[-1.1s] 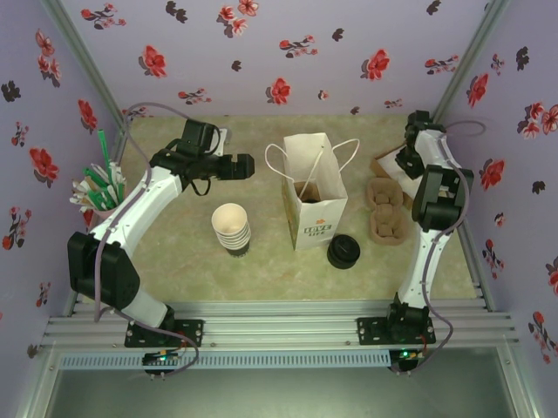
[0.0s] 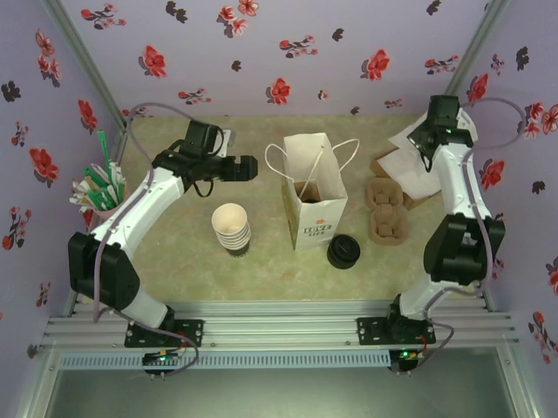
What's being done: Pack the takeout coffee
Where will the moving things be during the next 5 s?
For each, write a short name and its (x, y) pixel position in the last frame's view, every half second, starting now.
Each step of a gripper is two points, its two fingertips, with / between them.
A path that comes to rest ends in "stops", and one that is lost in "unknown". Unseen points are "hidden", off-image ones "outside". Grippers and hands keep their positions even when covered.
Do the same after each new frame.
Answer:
white paper napkin: (432, 133) (395, 79) (310, 90) (298, 143) (305, 163) (308, 169) (307, 173) stops
robot's left gripper: (225, 169)/(254, 168) (218, 165)/(248, 164) (213, 169)/(240, 167) (220, 167)/(246, 165) (221, 167)/(246, 165) (221, 167)/(246, 165) (221, 168)/(246, 166) (221, 168)/(246, 166) (187, 169)/(218, 165) (149, 194)/(183, 182) (146, 213)/(177, 202)
robot's right gripper: (425, 143)/(425, 143) (396, 98)/(396, 98) (316, 105)/(316, 105) (307, 155)/(307, 155) (313, 176)/(314, 176) (318, 181)/(319, 181) (313, 188)/(313, 188) (307, 177)/(325, 174) (323, 167)/(360, 163) (374, 189)/(414, 189) (394, 202)/(427, 213)

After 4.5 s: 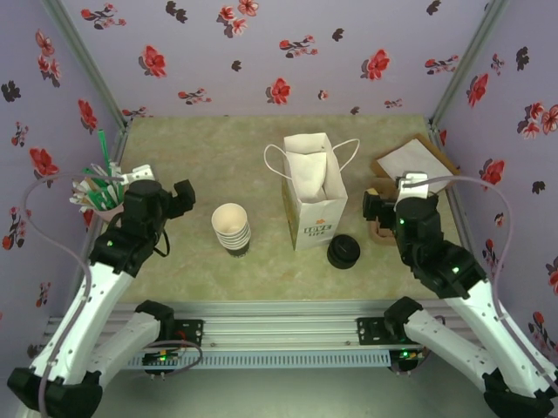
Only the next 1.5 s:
robot's left gripper: (148, 196)/(182, 184) (146, 214)/(177, 203) (147, 204)/(178, 200) (150, 202)/(181, 198)
robot's right gripper: (374, 190)/(414, 191) (395, 201)/(428, 213) (398, 204)/(427, 218) (385, 194)/(414, 203)

